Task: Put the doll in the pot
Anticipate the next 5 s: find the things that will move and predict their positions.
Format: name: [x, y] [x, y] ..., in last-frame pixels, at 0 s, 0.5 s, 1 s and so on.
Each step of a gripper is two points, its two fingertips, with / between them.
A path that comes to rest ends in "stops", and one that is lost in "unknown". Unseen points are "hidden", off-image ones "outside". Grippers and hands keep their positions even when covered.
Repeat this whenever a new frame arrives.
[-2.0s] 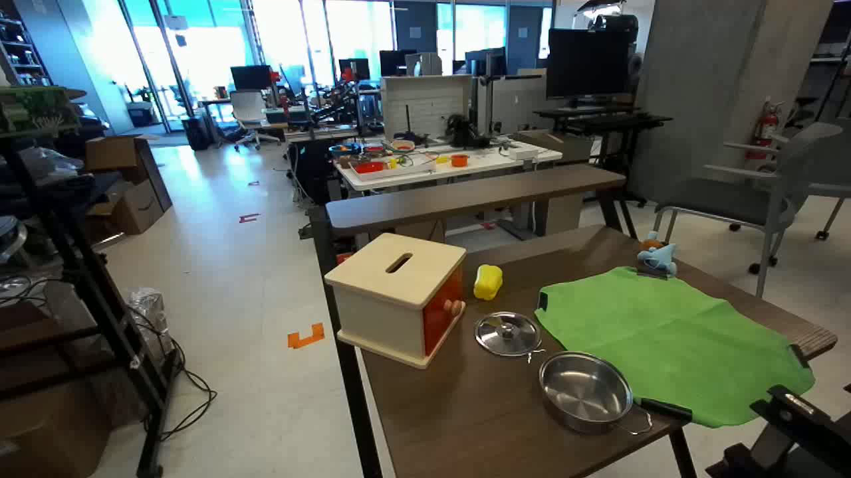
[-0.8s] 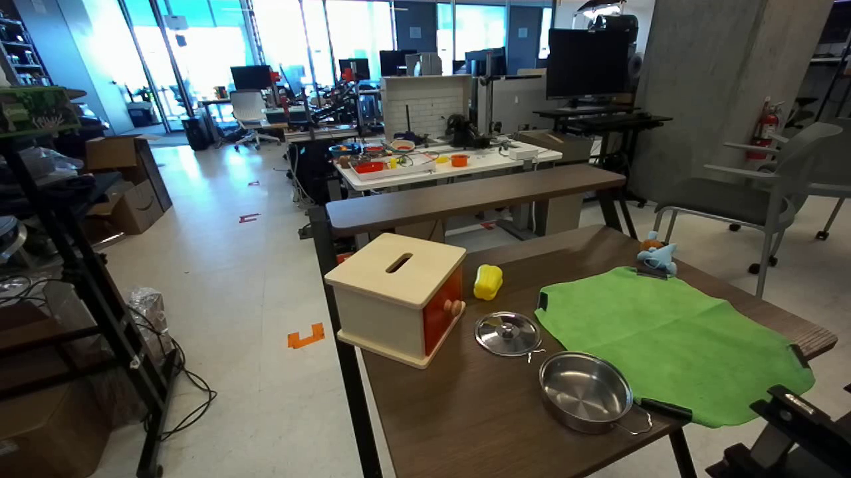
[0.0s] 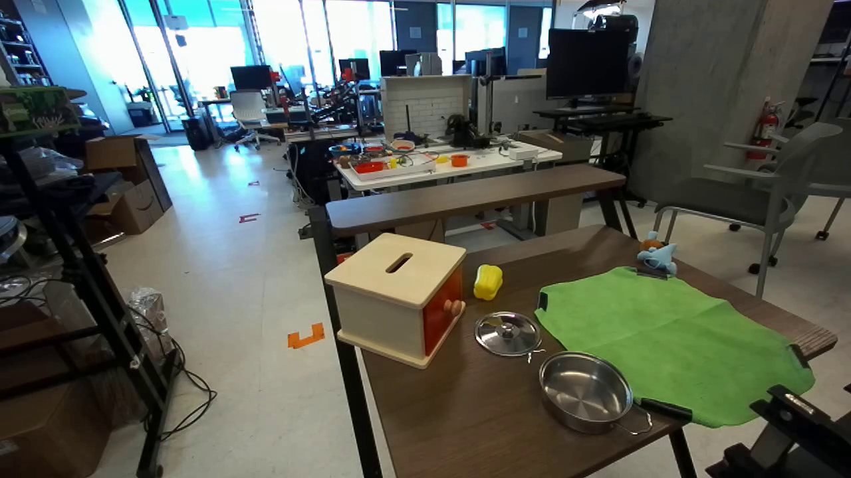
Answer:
small blue and orange plush doll: [656, 256] [656, 256] [656, 256] [656, 256] [656, 256] [656, 256] [656, 256] [656, 256] [649, 254] [641, 251] [616, 243]
gripper: outside outside outside [792, 96]/[731, 82] [711, 173]/[658, 163] [694, 186]/[643, 178] [696, 204]/[644, 196] [682, 240]/[633, 231] [654, 256]/[625, 250] [638, 253]/[631, 251] [606, 241]/[601, 240]

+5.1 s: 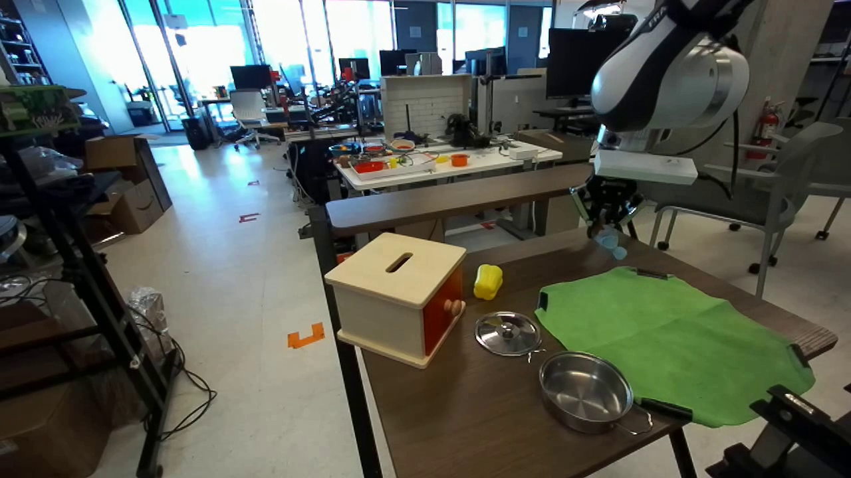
small blue and orange plush doll: [608, 240] [587, 241] [576, 284] [587, 320] [592, 351] [581, 359] [571, 359] [566, 364] [553, 362] [544, 350] [573, 365]
gripper: [597, 237]/[592, 237] [572, 237]/[566, 237] [555, 285]/[549, 286] [562, 323]/[556, 325] [563, 356]/[558, 360] [552, 362]/[547, 366] [545, 369]/[540, 373] [542, 372]/[537, 376] [522, 368]/[516, 372] [518, 354]/[512, 358] [544, 368]/[538, 373]

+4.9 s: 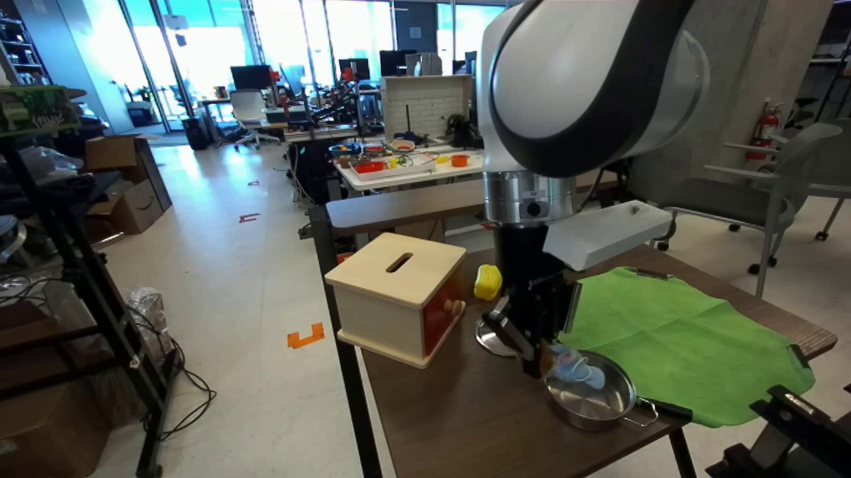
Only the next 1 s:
small blue and orange plush doll: [570, 366] [591, 360] [588, 380]
gripper: [541, 368]/[535, 372] [564, 357]/[558, 361] [586, 339]/[555, 358]

